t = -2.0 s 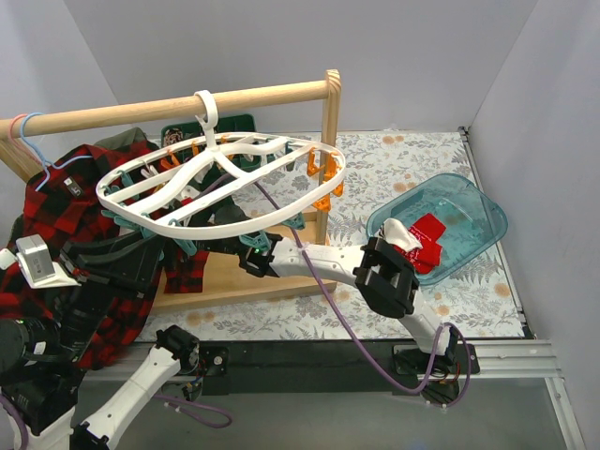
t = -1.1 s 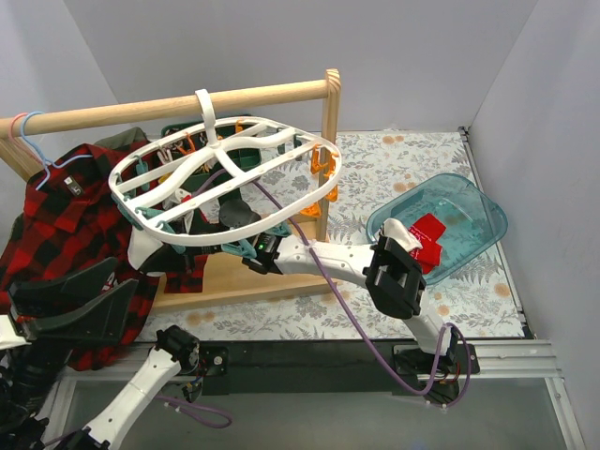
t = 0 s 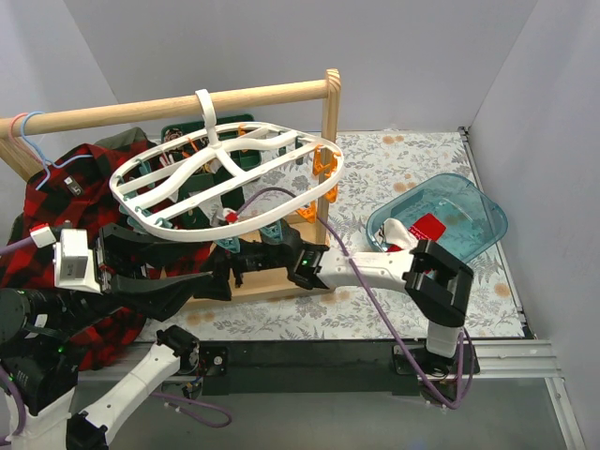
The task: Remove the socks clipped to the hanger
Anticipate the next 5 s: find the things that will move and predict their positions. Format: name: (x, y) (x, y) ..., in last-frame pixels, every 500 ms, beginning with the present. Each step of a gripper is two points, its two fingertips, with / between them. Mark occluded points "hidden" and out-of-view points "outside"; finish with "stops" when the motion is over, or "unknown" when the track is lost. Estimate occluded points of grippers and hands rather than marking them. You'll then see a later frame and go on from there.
white oval clip hanger: (226, 181) (226, 181) (226, 181) (226, 181) (226, 181) (221, 182) (215, 179) (211, 174) (213, 167) stops
dark green sock: (192, 212) (192, 212) (192, 212) (192, 212) (192, 214) (190, 227) (175, 225) (159, 214) (169, 192) (168, 189) (167, 187)
robot's left gripper: (202, 244)/(210, 270) (205, 245)/(212, 271) (206, 245)/(213, 271) (207, 245)/(214, 271) (209, 245)/(216, 269) (177, 236)/(189, 258) (139, 232)/(157, 258) (173, 206)/(190, 227) (196, 201)/(210, 220) stops
robot's right gripper: (193, 293)/(199, 269) (276, 249)/(293, 225) (308, 216)/(327, 197) (323, 199)/(344, 176) (311, 189)/(326, 173) (311, 176)/(316, 170) (306, 169)/(310, 165) (304, 189)/(317, 178) (323, 207)/(343, 189) (287, 259)/(299, 222) (265, 239)/(276, 217)

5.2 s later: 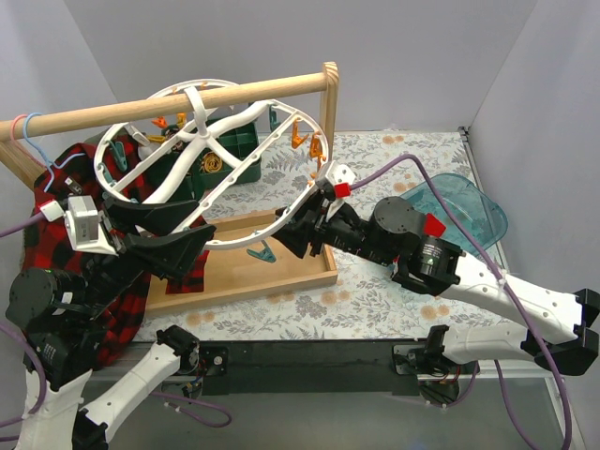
white oval clip hanger: (212, 165) (207, 169) (204, 164) (204, 158) (205, 155) (205, 155) (205, 155) (203, 154) (206, 155) (207, 155) (211, 151)
dark green sock: (167, 186) (151, 198) (137, 201) (135, 200) (136, 200) (136, 200) (136, 200) (134, 200) (137, 200) (138, 201) (144, 162)
robot's left gripper: (198, 203)/(212, 222) (183, 207)/(199, 226) (174, 211)/(192, 231) (194, 219)/(210, 237) (202, 222)/(216, 238) (202, 222)/(216, 239) (202, 222)/(216, 238) (201, 223)/(214, 240) (200, 223)/(214, 240) (200, 223)/(214, 240) (178, 224)/(192, 242)
robot's right gripper: (265, 229)/(275, 212) (293, 207)/(296, 202) (307, 197)/(309, 192) (313, 188)/(320, 177) (313, 227)/(325, 202) (264, 282)/(278, 244) (245, 243)/(269, 211) (240, 238)/(253, 221) (236, 241)/(250, 220) (245, 229)/(248, 225) (277, 210)/(279, 206)

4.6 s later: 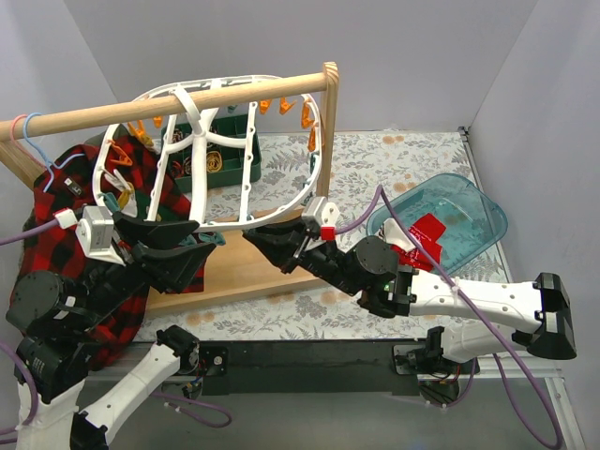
white sock with black stripes: hidden (186, 264) (178, 268) (186, 268) (199, 273) (192, 273) (183, 281) (187, 283) (193, 279) (187, 283) (192, 280)
dark green sock: (138, 201) (145, 153) (143, 162) (145, 166) (147, 168) (151, 172) stops
robot's left gripper: (200, 223)/(213, 240) (177, 224)/(192, 241) (179, 223)/(193, 241) (179, 223)/(193, 241) (184, 224)/(199, 241) (145, 214)/(164, 228) (167, 215)/(185, 226) (171, 216)/(188, 227) (134, 245)/(153, 261) (158, 292)/(173, 299) (154, 286)/(170, 283)
robot's right gripper: (246, 230)/(249, 226) (279, 209)/(281, 205) (293, 200)/(294, 196) (296, 193)/(297, 189) (311, 177)/(311, 173) (316, 162)/(316, 158) (321, 176)/(321, 162) (287, 266)/(295, 240) (230, 316)/(241, 280) (199, 301)/(216, 260) (191, 299)/(208, 259)

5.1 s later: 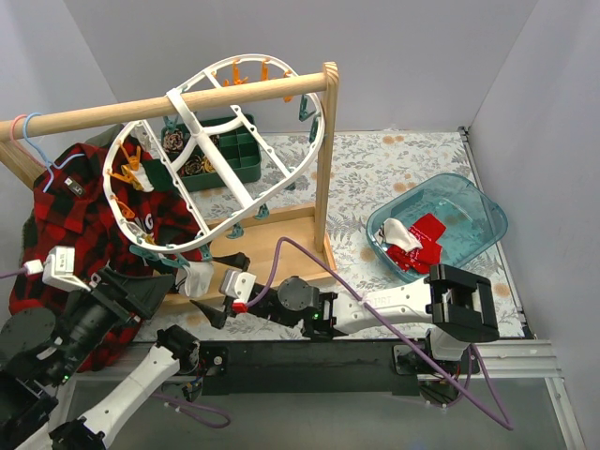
white sock with black stripes: (194, 278) (185, 279) (184, 286) (193, 296) (188, 290) (188, 287) (187, 285) (188, 283) (216, 278) (287, 236) (411, 206)
dark green sock: (153, 175) (153, 175) (153, 175) (154, 177) (154, 177) (154, 177) (154, 177) (154, 176) (156, 176) (159, 184) (166, 218)
robot's left gripper: (157, 279)/(174, 274) (164, 258)/(180, 253) (167, 262)/(188, 262) (175, 283)/(194, 289) (164, 280)/(177, 286) (165, 271)/(176, 271) (165, 261)/(178, 259) (172, 253)/(179, 252) (189, 252)/(195, 253) (203, 259)/(207, 262) (235, 249)/(235, 249)
robot's right gripper: (191, 299)/(207, 259) (189, 283)/(196, 267) (191, 275)/(191, 275) (199, 292)/(199, 291) (195, 297)/(195, 297) (197, 296)/(197, 296) (195, 296)/(195, 296) (196, 295)/(196, 295) (218, 287)/(218, 287) (299, 237)/(299, 237) (417, 212)/(417, 212)

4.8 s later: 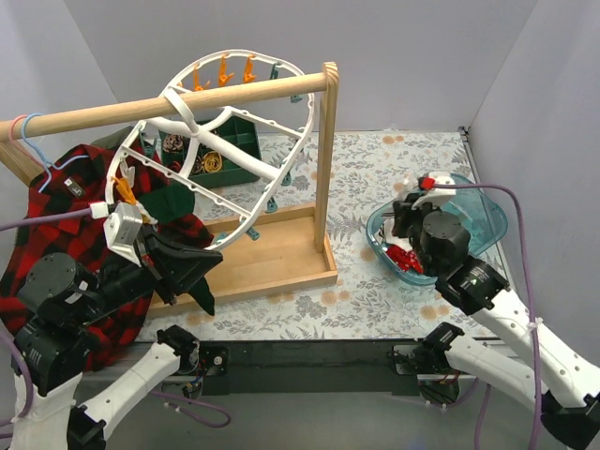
white sock with black stripes: (409, 199) (413, 216) (418, 233) (419, 237) stops
dark green sock: (163, 204) (171, 237) (178, 270) (181, 280) (180, 285) (180, 284) (192, 293) (213, 300) (221, 288) (217, 268) (251, 268)
robot's left gripper: (223, 255)/(223, 255) (246, 245)/(246, 245) (242, 248)/(242, 248) (231, 243)/(235, 253) (184, 253)/(193, 270) (138, 250)/(150, 257) (138, 260)/(150, 261) (156, 278)/(167, 286) (170, 253)/(180, 260) (198, 243)/(209, 249) (227, 241)/(234, 250)
robot's right gripper: (395, 203)/(395, 203) (413, 236)/(424, 237) (348, 228)/(381, 218) (231, 295)/(246, 262) (185, 295)/(200, 261) (176, 293)/(180, 282) (195, 301)/(195, 301) (222, 315)/(222, 315) (236, 315)/(233, 308) (260, 266)/(268, 247) (275, 240)/(292, 215)

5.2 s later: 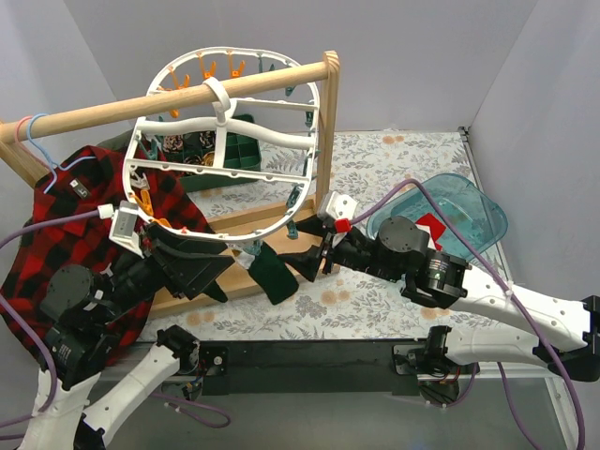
white oval clip hanger: (221, 144) (223, 142) (224, 141) (224, 141) (224, 140) (224, 140) (224, 137) (225, 132) stops
dark green sock: (267, 270) (252, 278) (251, 275) (238, 275) (237, 282) (235, 283) (233, 284) (231, 285) (231, 288) (233, 292) (235, 293)
robot's left gripper: (227, 244)/(232, 255) (219, 251)/(226, 263) (210, 263)/(220, 273) (214, 265)/(226, 277) (209, 262)/(220, 274) (213, 257)/(226, 267) (218, 244)/(231, 255) (226, 237)/(238, 248) (219, 237)/(232, 248) (221, 235)/(235, 246) (224, 235)/(238, 244)
robot's right gripper: (276, 256)/(289, 227) (264, 293)/(272, 254) (253, 291)/(263, 254) (242, 289)/(249, 261) (237, 286)/(241, 270) (234, 284)/(234, 284) (233, 284)/(233, 284) (231, 286)/(231, 286) (232, 287)/(232, 287) (234, 296)/(234, 296) (237, 302)/(237, 302)

